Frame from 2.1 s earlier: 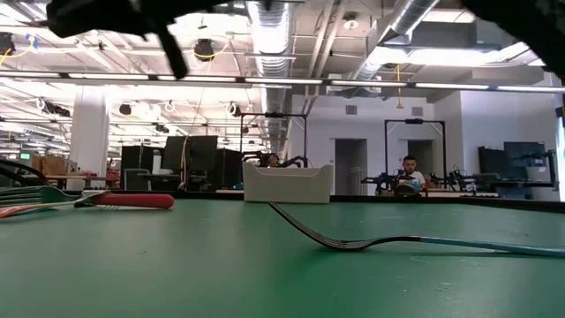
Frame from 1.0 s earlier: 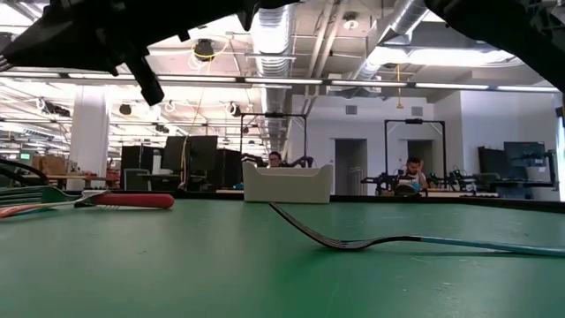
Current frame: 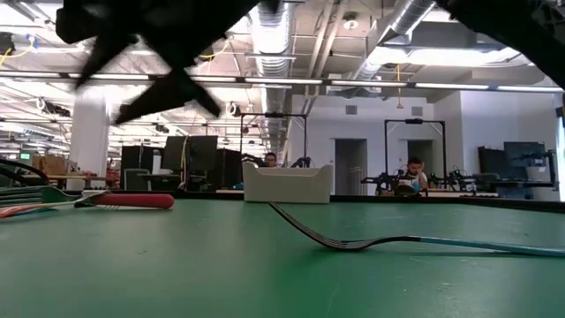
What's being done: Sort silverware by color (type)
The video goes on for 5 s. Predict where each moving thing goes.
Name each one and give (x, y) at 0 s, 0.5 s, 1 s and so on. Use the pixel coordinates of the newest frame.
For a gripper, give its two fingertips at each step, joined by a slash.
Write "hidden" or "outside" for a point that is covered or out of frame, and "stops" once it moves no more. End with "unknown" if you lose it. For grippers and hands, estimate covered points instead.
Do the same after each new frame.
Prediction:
blue-handled fork: (433, 239) (433, 239) (433, 239) (433, 241) (402, 238) hidden hidden hidden hidden (118, 30) hidden
robot's left gripper: (139, 41)/(143, 27) (145, 34)/(148, 21) (153, 33)/(154, 20) (153, 33)/(154, 21) (151, 33)/(150, 21) (156, 8)/outside outside outside outside outside outside
robot's right gripper: (66, 81)/(110, 117) (255, 101)/(275, 109) (366, 189)/(371, 194) (438, 262)/(418, 255) (298, 208)/(302, 209) (215, 8)/(215, 8) outside outside outside outside (243, 41)/(251, 59)

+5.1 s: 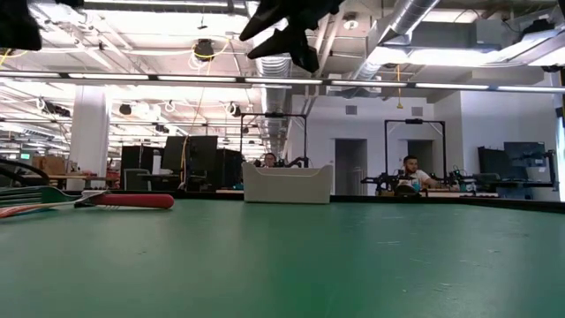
blue-handled fork: (42, 208) (42, 208) (42, 208) (42, 208) (42, 208) (42, 208) (52, 174) (60, 147) hidden hidden hidden
red-handled fork: (88, 200) (88, 200) (88, 200) (88, 200) (88, 200) (88, 200) (108, 188) (120, 183) (104, 199) (94, 208) (94, 208)
orange-handled fork: (49, 205) (49, 205) (49, 205) (49, 205) (49, 205) (49, 205) (57, 200) (67, 197) (85, 204) (95, 208) (95, 208)
robot's left gripper: outside outside (28, 98)/(27, 81) (85, 161)/(93, 157) (93, 186)/(103, 183) (90, 202)/(97, 199) (106, 198)/(106, 198) (135, 114)/(135, 114) (100, 54)/(100, 54) outside outside
robot's right gripper: (241, 38)/(250, 56) (237, 30)/(247, 49) (252, 10)/(261, 32) outside/(292, 15) (303, 14)/(309, 31) (303, 19)/(309, 35) (303, 14)/(309, 31) (287, 2)/(294, 20) outside/(288, 11) outside/(283, 19) (234, 37)/(250, 60)

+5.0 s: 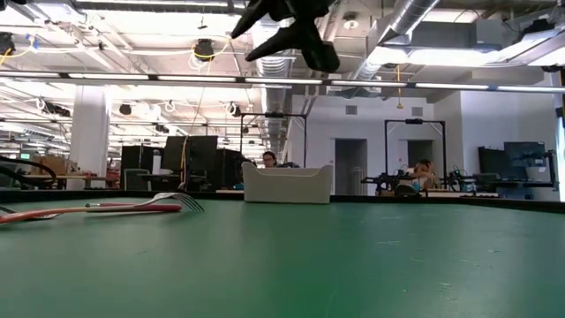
red-handled fork: (94, 208) (94, 208) (94, 208) (94, 208) (133, 207) (182, 204) (230, 202) (252, 203) (252, 203) (252, 203) (258, 203)
orange-handled fork: (95, 208) (95, 208) (95, 208) (95, 208) (101, 209) (109, 210) (117, 210) stops
robot's left gripper: outside (10, 45)/(5, 25) outside outside outside (15, 84)/(15, 77) (47, 84)/(50, 78) (121, 77)/(126, 71) (136, 82)/(139, 74) (78, 66)/(85, 51) (53, 73)/(63, 60)
robot's right gripper: (234, 37)/(250, 60) (187, 33)/(195, 54) (91, 113)/(104, 122) (114, 210)/(118, 206) (138, 229)/(144, 223) (143, 241)/(150, 231) (210, 179)/(212, 179) (303, 65)/(304, 65) (262, 106)/(271, 109) (234, 191)/(241, 190) (240, 219)/(245, 219)

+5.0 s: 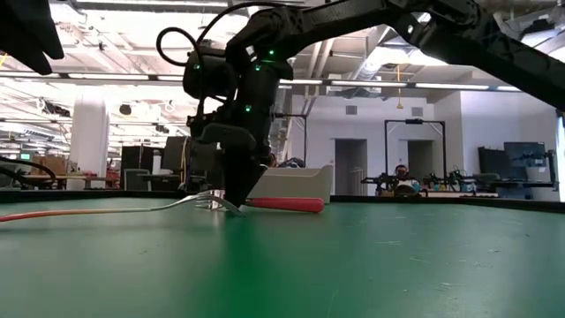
red-handled fork: (258, 203) (290, 133) (348, 43) (448, 34) hidden hidden hidden hidden hidden hidden hidden
orange-handled fork: (118, 210) (118, 210) (118, 210) (118, 210) (118, 210) (118, 210) (118, 210) (118, 210) (125, 210) (151, 196) (214, 96)
robot's left gripper: (53, 73)/(63, 60) (68, 82)/(76, 73) (108, 83)/(110, 74) (159, 80)/(162, 71) (209, 67)/(214, 56) (213, 74)/(219, 63) (212, 114)/(215, 104) (189, 183)/(192, 178) (188, 211)/(189, 208) (186, 229)/(185, 228) (267, 82)/(267, 82)
robot's right gripper: (240, 219)/(245, 219) (265, 143)/(266, 143) (315, 60)/(316, 61) (427, 51)/(428, 52) outside outside outside (486, 40)/(509, 52) (455, 41)/(476, 55) (454, 34)/(475, 50) outside/(362, 22)

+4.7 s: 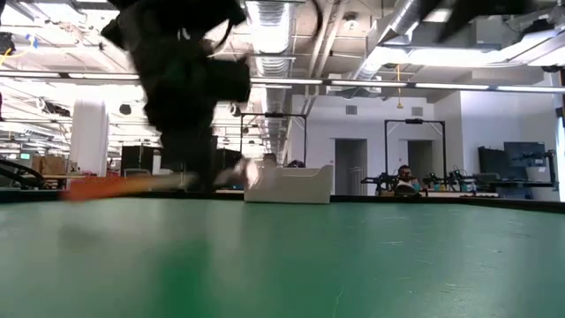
orange-handled fork: (168, 182) (245, 38) (257, 4) (266, 56) (276, 108) (285, 160) hidden hidden hidden hidden hidden
white plastic bin: (288, 184) (288, 184) (288, 184) (290, 184) (293, 184) (296, 184) (307, 184) (313, 184) stops
robot's left gripper: (209, 195)/(209, 195) (282, 27)/(282, 27) outside (280, 17)/(281, 14) (240, 88)/(246, 83) (238, 88)/(244, 83) (237, 88)/(243, 83) (215, 21)/(218, 14) (178, 39)/(178, 29) (182, 8)/outside outside
robot's right gripper: (421, 26)/(440, 46) (327, 1)/(342, 27) outside (289, 5)/(289, 7) (294, 98)/(294, 98) (296, 153)/(297, 153) (295, 121)/(305, 125) (295, 7)/(296, 28) outside outside outside

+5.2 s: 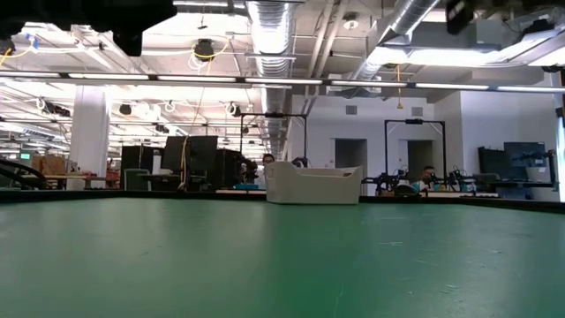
robot's left gripper: (176, 7)/outside (147, 25)/(146, 23) (135, 49)/(135, 49) (131, 76)/(131, 76) stops
robot's right gripper: outside outside (464, 32)/(463, 33) (455, 52)/(454, 53) (446, 63)/(446, 64) (442, 84)/(440, 86) stops

